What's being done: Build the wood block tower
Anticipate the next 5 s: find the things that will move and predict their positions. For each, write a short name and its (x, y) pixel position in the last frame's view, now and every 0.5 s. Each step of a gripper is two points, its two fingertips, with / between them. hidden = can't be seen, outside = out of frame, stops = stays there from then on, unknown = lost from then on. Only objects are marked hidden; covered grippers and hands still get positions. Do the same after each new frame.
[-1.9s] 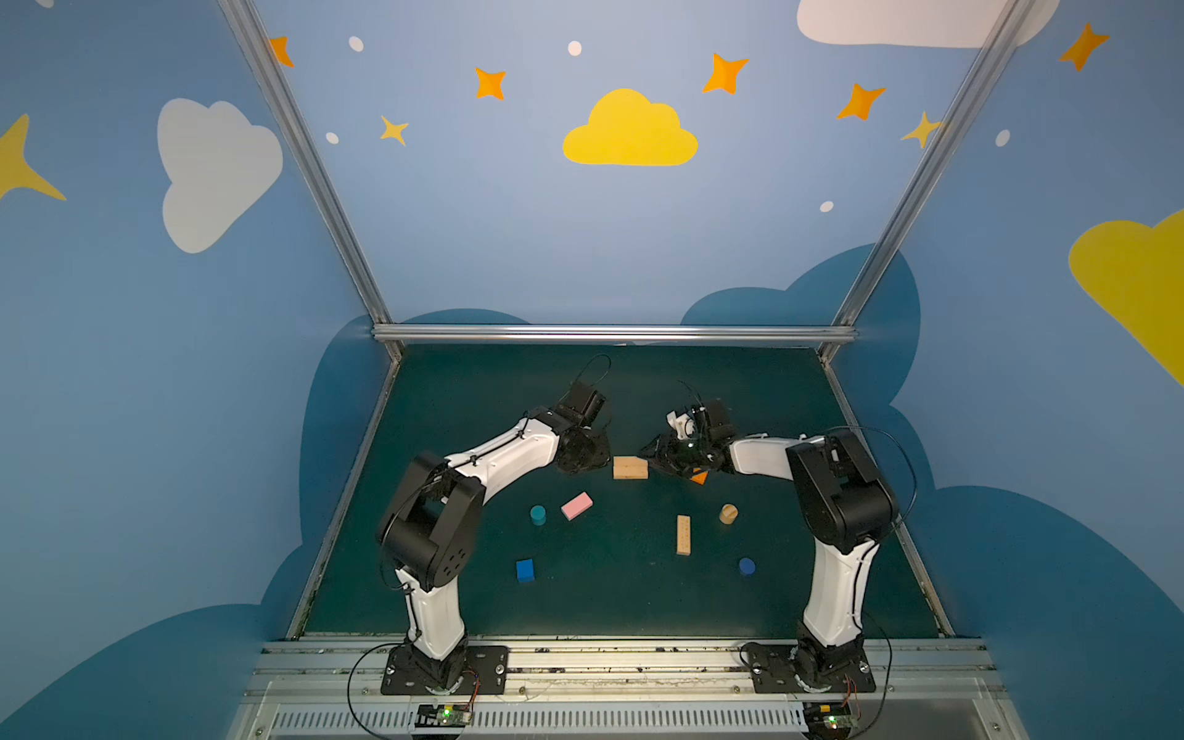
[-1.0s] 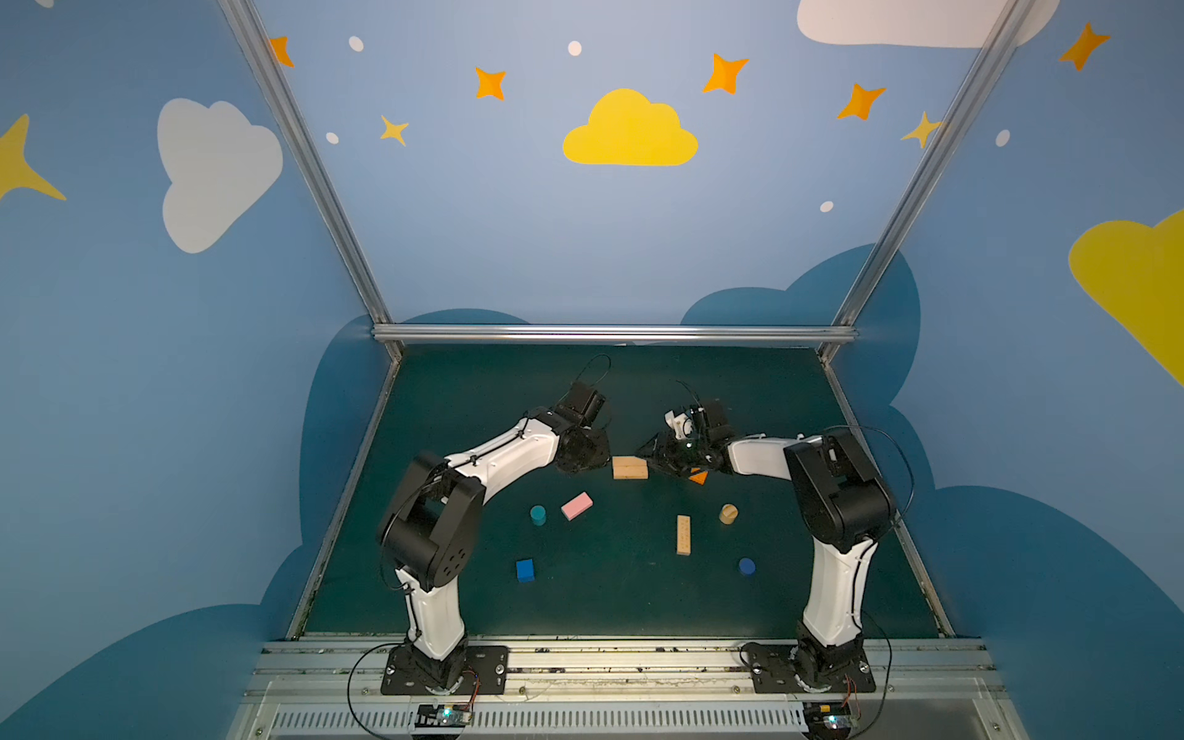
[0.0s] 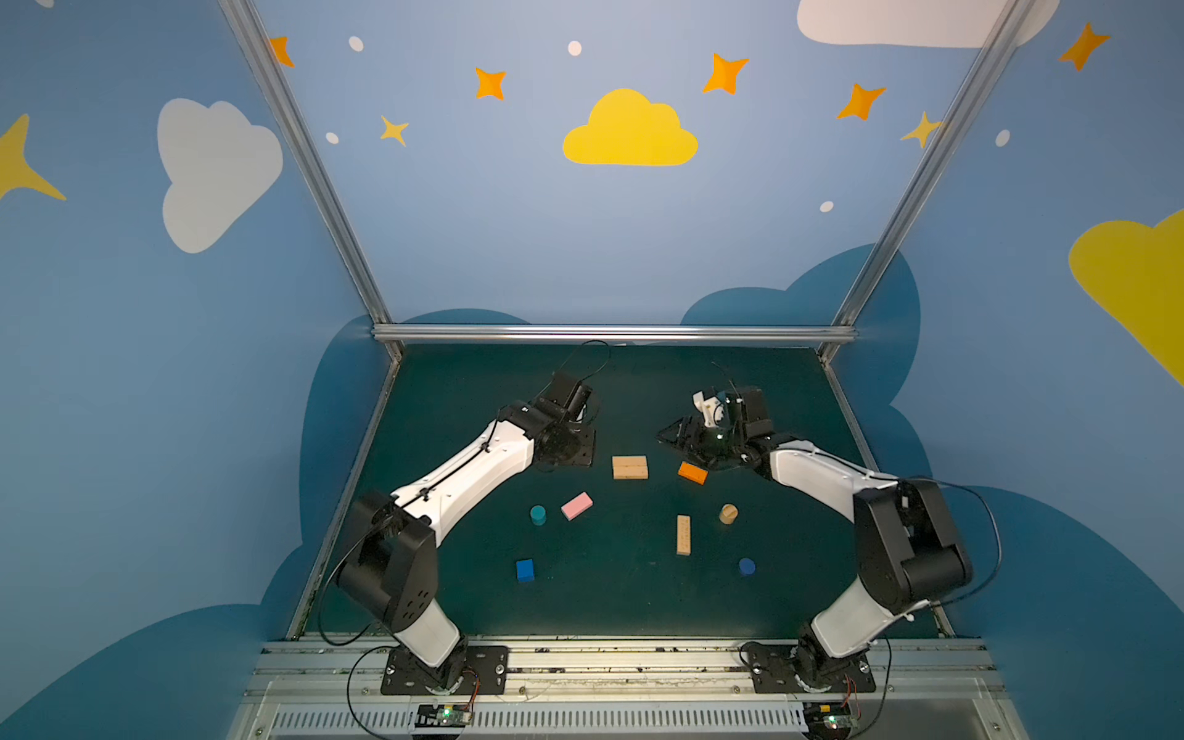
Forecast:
left gripper: (592, 459)/(585, 462) (589, 481)/(570, 482) (599, 501)/(570, 494) (593, 511)/(565, 499) (591, 513)/(564, 500) (590, 514)/(563, 501) (592, 513)/(566, 503) stops
right gripper: (659, 435)/(668, 444) (690, 451)/(698, 462) (709, 466)/(718, 477) (712, 466)/(721, 477) stops

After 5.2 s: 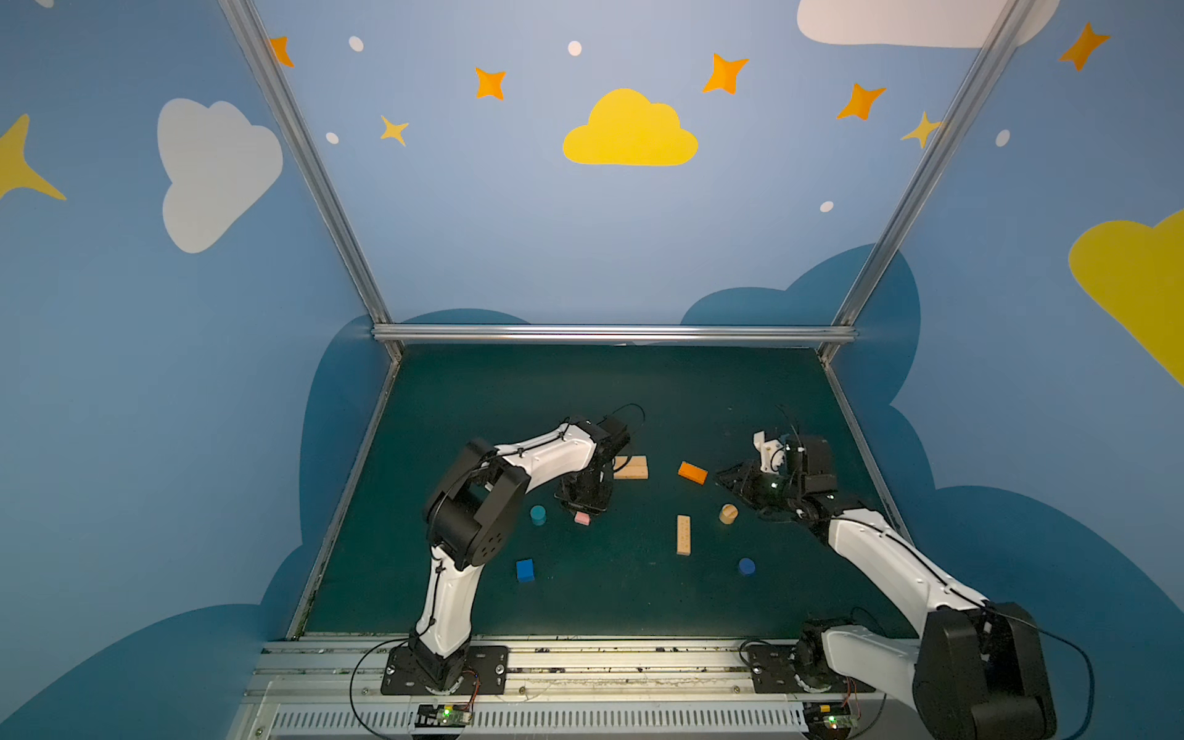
pink rectangular block: (585, 511) (585, 508) (586, 506) (600, 481) (614, 466) stops
left gripper: (598, 511)/(574, 507) (597, 508)/(575, 505) (596, 504)/(577, 502) (610, 480)/(591, 478) (625, 464)/(605, 462) (630, 462)/(610, 461) stops

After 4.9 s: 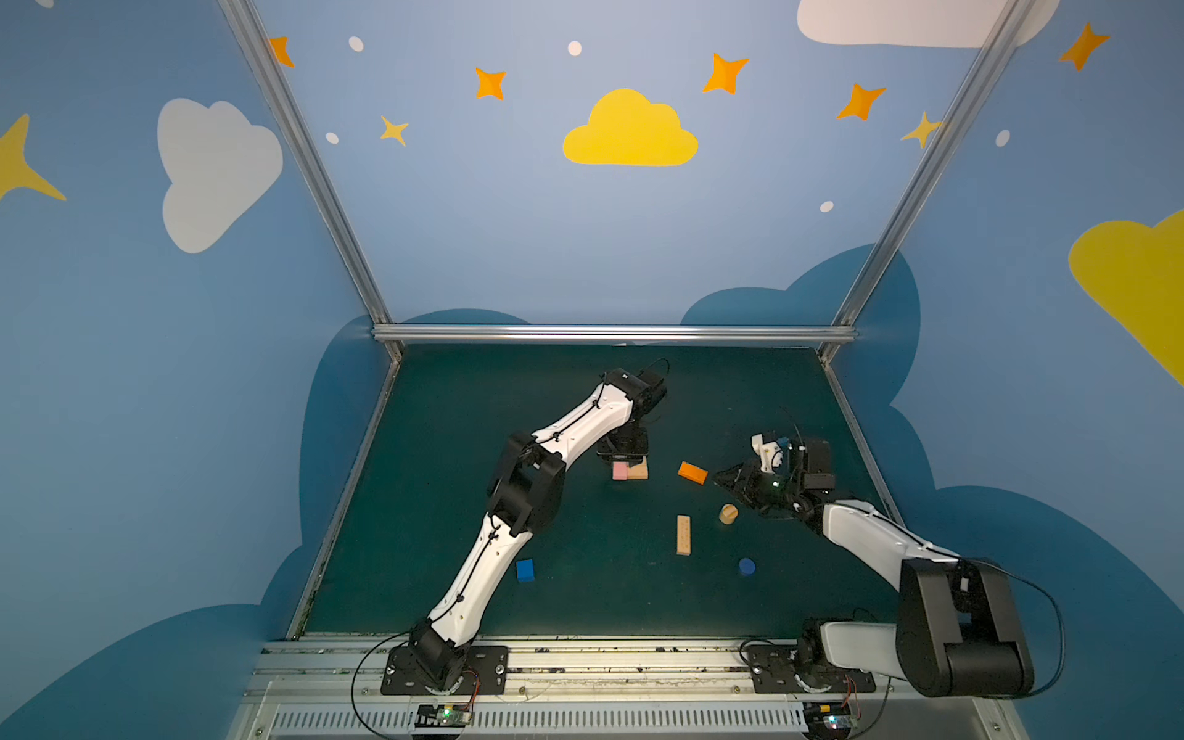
orange rectangular block: (692, 474) (692, 474) (692, 474) (692, 474) (692, 474) (691, 474) (689, 474) (688, 474) (688, 474) (679, 469) (665, 462)
left gripper: (635, 462)/(609, 461) (636, 440)/(610, 438) (616, 427)/(595, 429) (590, 437)/(573, 442) (581, 440)/(564, 445) stops
right gripper: (714, 475)/(723, 487) (712, 455)/(722, 466) (696, 439)/(703, 450) (678, 450)/(685, 465) (676, 461)/(686, 479) (688, 465)/(686, 481) (699, 469)/(683, 480) (699, 470)/(680, 478) (697, 470)/(679, 477) (688, 465)/(670, 471) (675, 458)/(656, 462)

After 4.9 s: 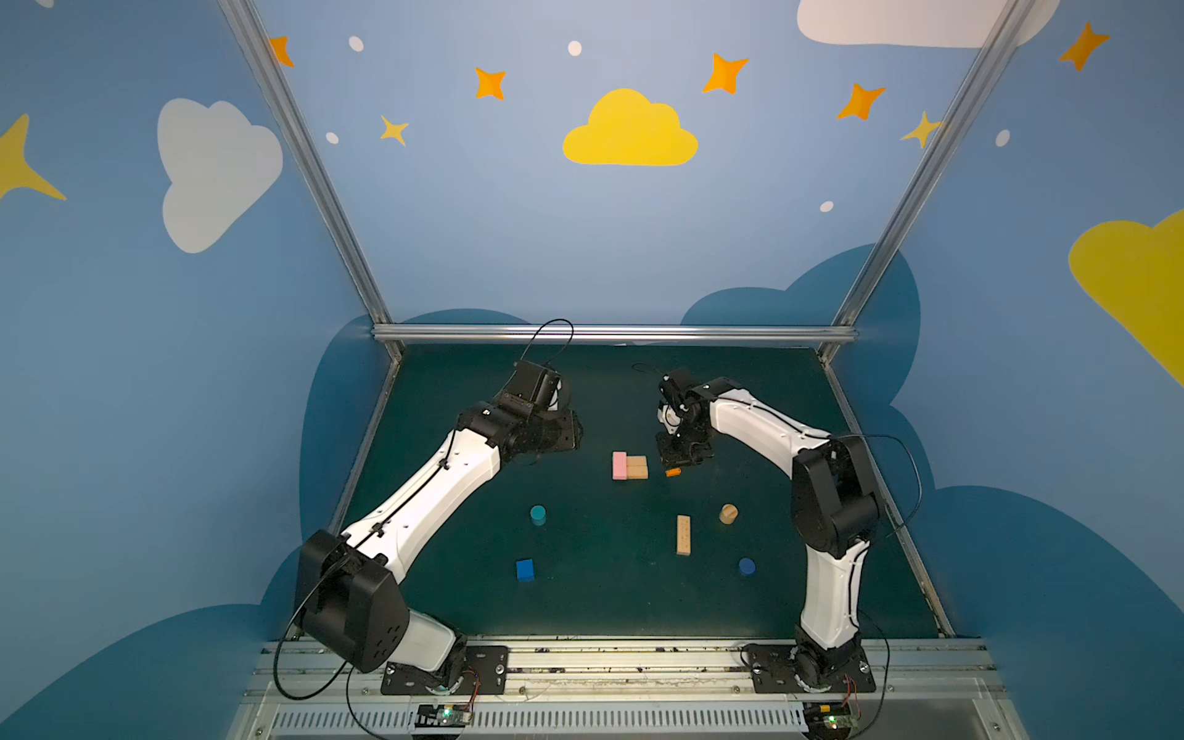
orange rectangular block: (670, 464) (648, 451) (642, 456) (640, 463) stops
right gripper: (679, 461)/(660, 464) (659, 450)/(640, 453) (651, 456)/(632, 458) stops

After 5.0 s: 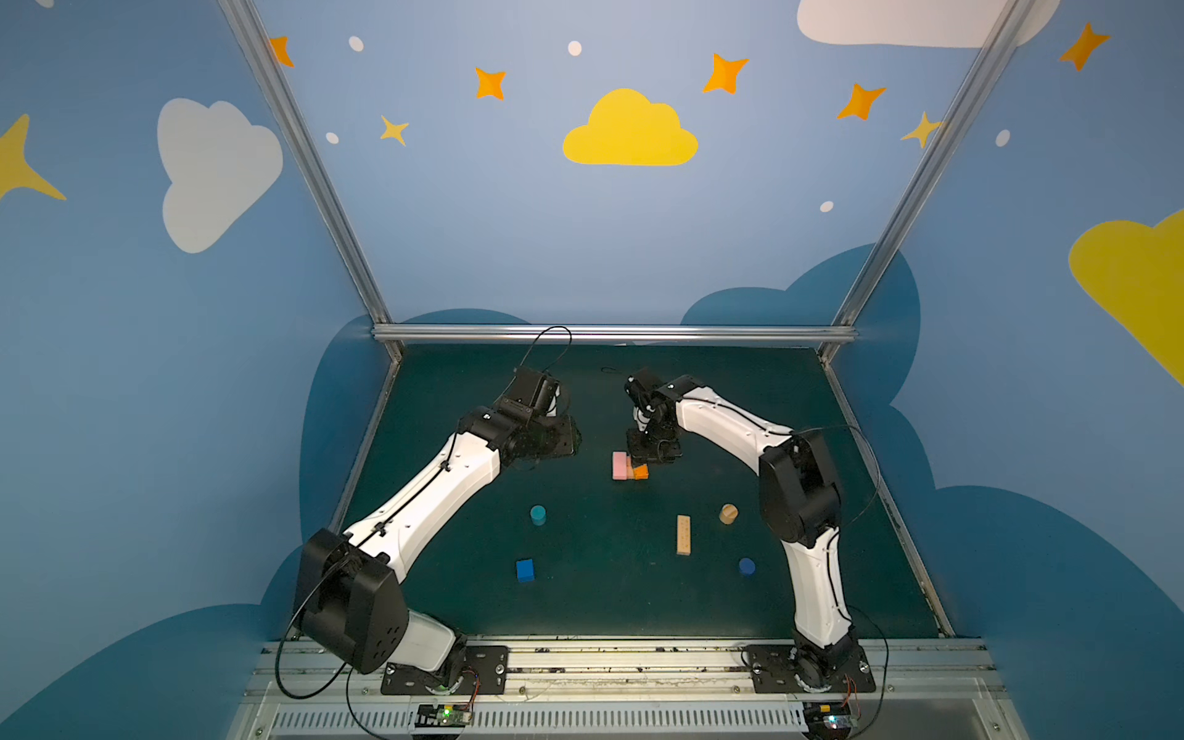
left gripper: (579, 450)/(566, 455) (594, 455)/(585, 461) (610, 458)/(604, 462) (617, 460)/(612, 464) stops

